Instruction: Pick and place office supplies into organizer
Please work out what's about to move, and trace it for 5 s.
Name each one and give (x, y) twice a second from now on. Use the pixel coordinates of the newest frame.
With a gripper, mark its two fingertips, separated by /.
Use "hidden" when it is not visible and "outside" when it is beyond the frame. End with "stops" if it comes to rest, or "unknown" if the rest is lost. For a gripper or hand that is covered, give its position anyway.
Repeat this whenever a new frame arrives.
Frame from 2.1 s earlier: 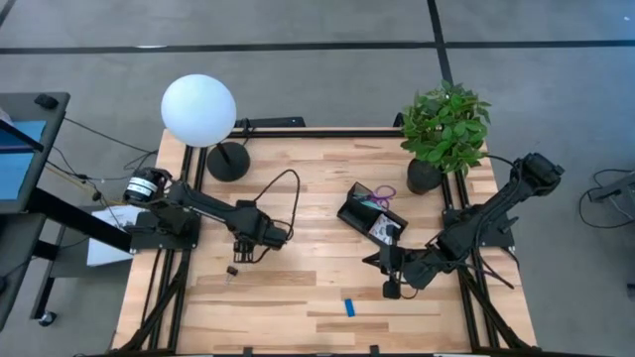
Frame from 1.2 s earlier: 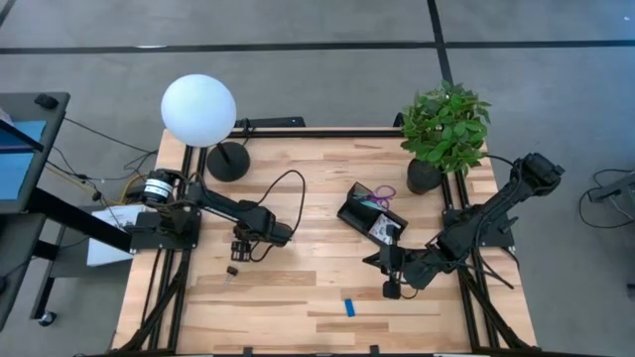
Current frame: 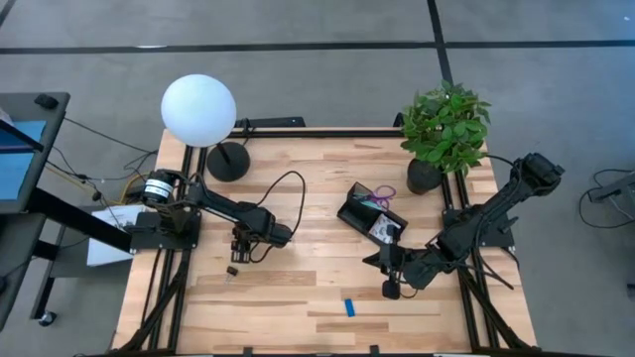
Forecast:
black binder clip: hidden hidden hidden hidden hidden (317, 224) hidden hidden hidden hidden (350, 215)
robot's left gripper: (239, 229)/(237, 240) (239, 229)/(239, 240) (240, 229)/(239, 240) (240, 229)/(239, 240) (241, 230)/(240, 238) (277, 225)/(277, 233) (351, 215)/(351, 224) (357, 205)/(359, 214) (351, 202)/(354, 211) (350, 200)/(355, 213) (338, 210)/(341, 222)
robot's right gripper: (363, 261)/(363, 261) (363, 261)/(363, 261) (363, 261)/(363, 261) (363, 261)/(363, 261) (363, 261)/(363, 261) (367, 266)/(367, 265) (379, 278)/(379, 278) (385, 283)/(385, 282) stops

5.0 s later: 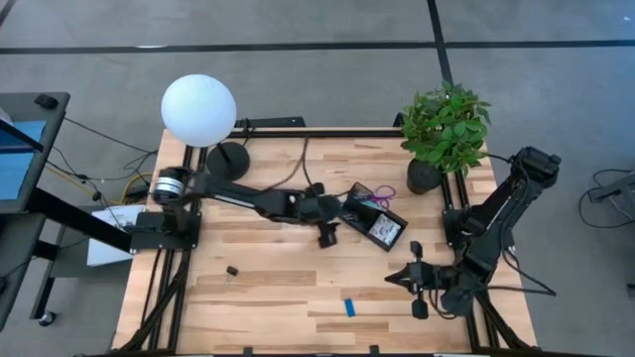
robot's left gripper: (338, 210)/(341, 222) (269, 263)/(272, 274) (237, 258)/(246, 266) (226, 266)/(238, 278) (212, 255)/(228, 268) (224, 268)/(238, 275) (225, 267)/(238, 274) (231, 268)/(245, 275) (223, 270)/(237, 278) (225, 265)/(239, 272) (226, 265)/(237, 270)
robot's right gripper: (385, 280)/(385, 280) (378, 268)/(378, 268) (374, 268)/(374, 268) (374, 268)/(374, 267) (366, 257)/(366, 257) stops

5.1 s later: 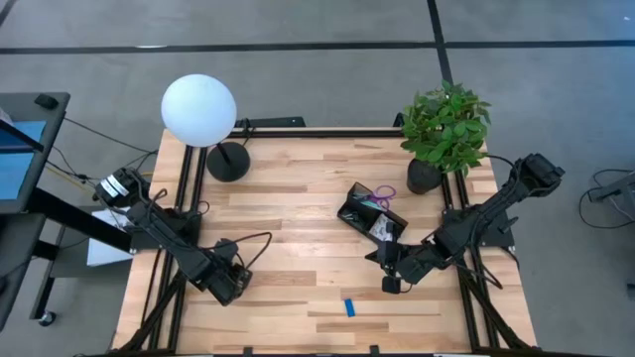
black binder clip: hidden hidden (311, 214) hidden hidden hidden hidden hidden (354, 213) stops
robot's left gripper: (226, 266)/(237, 271) (248, 260)/(256, 263) (317, 200)/(322, 205) (356, 203)/(360, 209) (358, 204)/(363, 212) (355, 205)/(362, 216) (355, 208)/(360, 222) (324, 212)/(329, 230) (314, 231)/(319, 249) stops
robot's right gripper: (365, 257)/(365, 257) (365, 258)/(365, 258) (387, 270)/(387, 270) (392, 271)/(392, 270) (392, 272)/(392, 272) (390, 270)/(391, 270) (376, 297)/(376, 296) (355, 311)/(355, 309) (352, 319)/(348, 306) (351, 318)/(345, 299) (350, 317)/(346, 298)

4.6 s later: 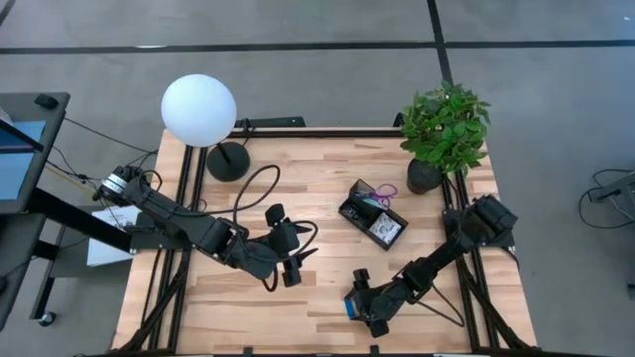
robot's right gripper: (350, 318)/(345, 299) (350, 316)/(346, 298) (349, 310)/(348, 300) (351, 309)/(350, 297) (361, 305)/(359, 293) (350, 304)/(347, 292) (356, 315)/(352, 303) (353, 326)/(348, 314) (347, 325)/(340, 313) (349, 318)/(339, 309) (350, 311)/(338, 301)

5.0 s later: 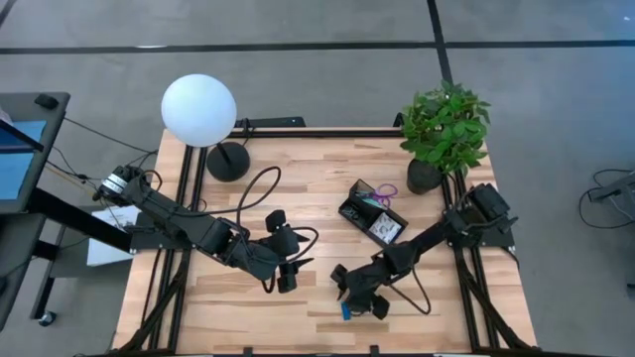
robot's right gripper: (350, 311)/(338, 301) (348, 313)/(335, 303) (345, 312)/(332, 301) (349, 313)/(335, 304) (350, 318)/(335, 310) (351, 316)/(340, 309) (348, 319)/(338, 312) (347, 322)/(340, 315) stops

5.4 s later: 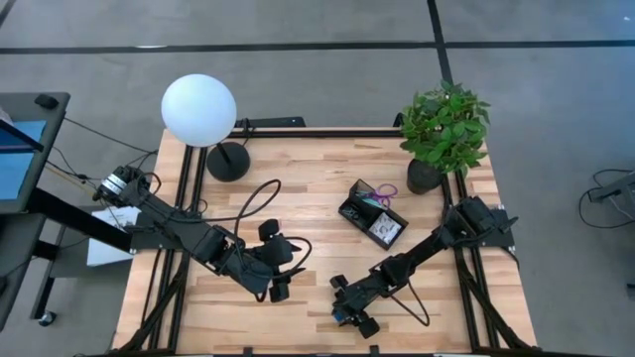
blue eraser: (340, 314) (345, 313) (343, 316) (343, 316) (343, 316) (343, 316) (343, 317) (343, 317) (341, 315) (345, 281) (349, 246)
robot's right gripper: (345, 325)/(338, 314) (351, 315)/(345, 304) (340, 321)/(333, 309) (354, 310)/(347, 297) (348, 328)/(340, 318) (341, 326)/(335, 318) (341, 319)/(334, 309) (340, 318)/(335, 309) (340, 319)/(335, 311) (335, 313)/(333, 310) (336, 265)/(337, 261)

